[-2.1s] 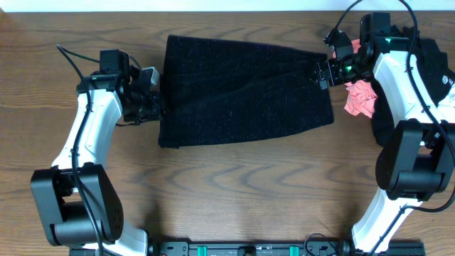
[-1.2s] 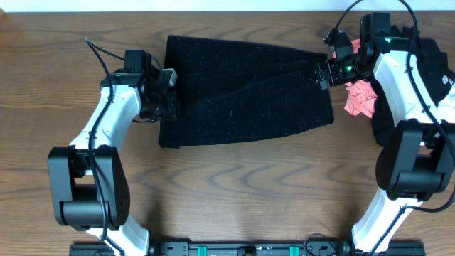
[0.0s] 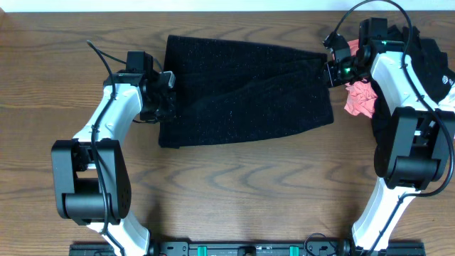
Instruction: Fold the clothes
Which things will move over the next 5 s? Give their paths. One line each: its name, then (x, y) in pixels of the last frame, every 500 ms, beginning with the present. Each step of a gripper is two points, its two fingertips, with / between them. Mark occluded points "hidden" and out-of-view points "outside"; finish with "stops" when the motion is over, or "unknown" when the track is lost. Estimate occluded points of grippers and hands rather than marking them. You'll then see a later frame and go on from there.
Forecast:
black buttoned garment: (242, 92) (242, 92) (238, 91) (239, 99) (243, 109) (246, 119) (249, 117) (250, 116) stops
robot's left gripper: (177, 112)/(178, 112) (169, 97)/(169, 97) (145, 88)/(145, 88) (133, 101)/(134, 101) (127, 108)/(127, 108) (145, 87)/(146, 87) (157, 71)/(158, 71) (163, 64)/(163, 64) (169, 71)/(169, 71) (167, 77)/(173, 76) (150, 77)/(179, 75)
robot's right gripper: (319, 78)/(320, 77) (322, 72)/(322, 72) (336, 77)/(336, 77) (351, 93)/(351, 93) (353, 113)/(353, 113) (350, 112)/(350, 112) (349, 93)/(349, 93) (342, 92)/(342, 92) (342, 87)/(342, 87) (337, 89)/(348, 89) (330, 93)/(362, 93)

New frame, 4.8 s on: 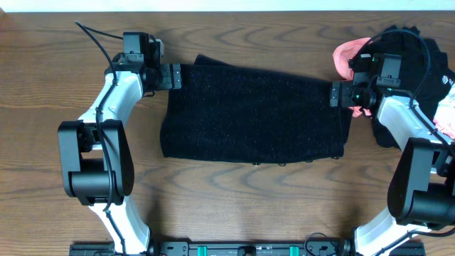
black buttoned garment: (253, 116) (253, 116) (253, 116) (253, 116) (253, 116) (253, 116) (253, 116) (249, 115) (252, 115) (273, 113) (277, 112)
robot's left gripper: (152, 77)/(181, 76) (140, 73)/(173, 72) (164, 92)/(195, 93) (175, 103)/(204, 106) (176, 103)/(205, 106) (176, 104)/(205, 107) (176, 105)/(204, 108) (176, 105)/(204, 108) (176, 105)/(204, 108) (175, 105)/(204, 107) (149, 97)/(179, 96)
robot's right gripper: (331, 91)/(362, 90) (329, 88)/(361, 88) (334, 112)/(364, 118) (324, 127)/(351, 133) (322, 129)/(349, 134) (340, 115)/(367, 124) (332, 117)/(356, 126) (316, 117)/(331, 123) (327, 127)/(329, 128) (345, 108)/(347, 110) (356, 102)/(358, 103)

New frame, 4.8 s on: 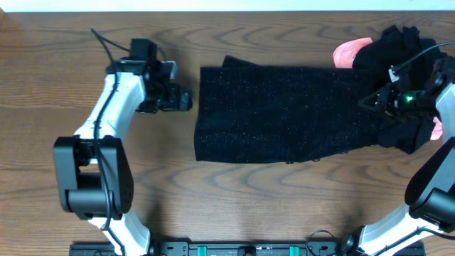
black buttoned garment: (286, 112) (263, 112) (219, 110) (211, 112) (227, 107) (246, 105) (250, 105) (259, 104) (260, 104) (264, 105) (267, 108)
robot's left gripper: (162, 103)/(191, 103) (137, 87)/(168, 85) (134, 84)/(167, 82) (129, 82)/(164, 80) (180, 98)/(181, 98) (186, 101)/(187, 100) (189, 112)/(189, 112) (188, 110)/(189, 110) (189, 112)/(190, 112) (194, 112)/(194, 112) (209, 121)/(209, 121)
robot's right gripper: (361, 104)/(363, 105) (317, 94)/(319, 95) (246, 89)/(248, 88) (258, 80)/(260, 79) (287, 72)/(289, 72) (305, 71)/(308, 71) (310, 71)/(313, 71) (319, 71)/(322, 71) (319, 74)/(322, 74) (318, 74)/(320, 75) (316, 75)/(318, 75)

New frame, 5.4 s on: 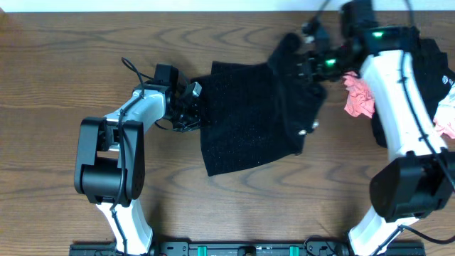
black buttoned garment: (259, 110) (249, 116) (242, 120) (241, 120) (239, 121) (233, 122) stops
robot's left gripper: (211, 122)/(212, 122) (212, 122)/(213, 122) (212, 122)/(213, 122) (208, 114)/(208, 113) (167, 97)/(168, 97) (159, 98)/(160, 97) (157, 94)/(158, 94) (154, 93)/(155, 93) (154, 95)/(155, 95) (154, 97)/(155, 96) (186, 100)/(187, 100)
robot's right gripper: (283, 76)/(285, 75) (230, 94)/(232, 92) (218, 102)/(220, 101) (217, 100)/(219, 99) (206, 104)/(223, 95) (202, 111)/(217, 103) (216, 139)/(216, 139) (226, 144)/(226, 144) (238, 134)/(239, 134) (244, 136)/(244, 136) (239, 92)/(259, 85)

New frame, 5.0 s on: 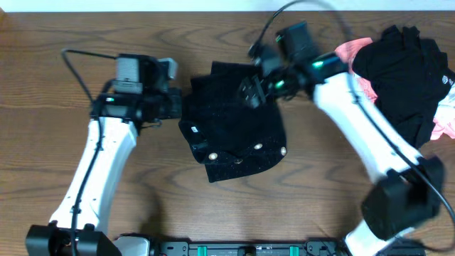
black buttoned garment: (233, 122) (233, 122) (233, 122) (234, 122) (244, 118) (251, 109) (222, 99) (155, 91) (115, 90) (115, 73) (117, 66)
robot's left gripper: (186, 100)/(187, 100) (189, 126)/(190, 126) (177, 137)/(196, 132) (180, 120)/(198, 110) (205, 132)/(220, 126) (230, 115)/(231, 114) (181, 92)/(181, 92) (120, 103)/(120, 103) (83, 115)/(83, 114) (93, 93)/(93, 93) (93, 81)/(93, 79)
robot's right gripper: (239, 92)/(259, 85) (284, 78)/(312, 75) (283, 81)/(313, 76) (283, 82)/(313, 76) (283, 82)/(313, 77) (283, 83)/(314, 77) (283, 83)/(314, 78) (283, 82)/(313, 77) (282, 81)/(312, 75) stops

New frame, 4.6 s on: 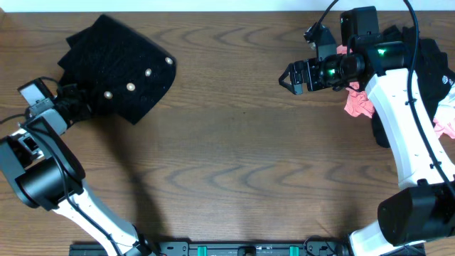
black buttoned garment: (117, 68) (117, 66) (117, 65) (117, 65) (117, 65) (117, 65) (119, 66) (123, 68) (127, 65) stops
robot's left gripper: (94, 90)/(93, 90) (96, 82)/(94, 76) (102, 97)/(97, 86) (75, 109)/(71, 97) (92, 73)/(105, 66) (80, 79)/(99, 75) (95, 107)/(107, 103) (127, 108)/(131, 104) (148, 85)/(151, 80) (136, 95)/(140, 90) (125, 97)/(130, 94)
robot's right gripper: (281, 81)/(312, 75) (280, 80)/(310, 74) (280, 80)/(310, 75) (279, 80)/(309, 74) (279, 79)/(309, 73) (279, 82)/(309, 76) (279, 82)/(309, 74) (279, 82)/(309, 75) (280, 86)/(309, 79) (280, 88)/(309, 80) (277, 89)/(306, 81)

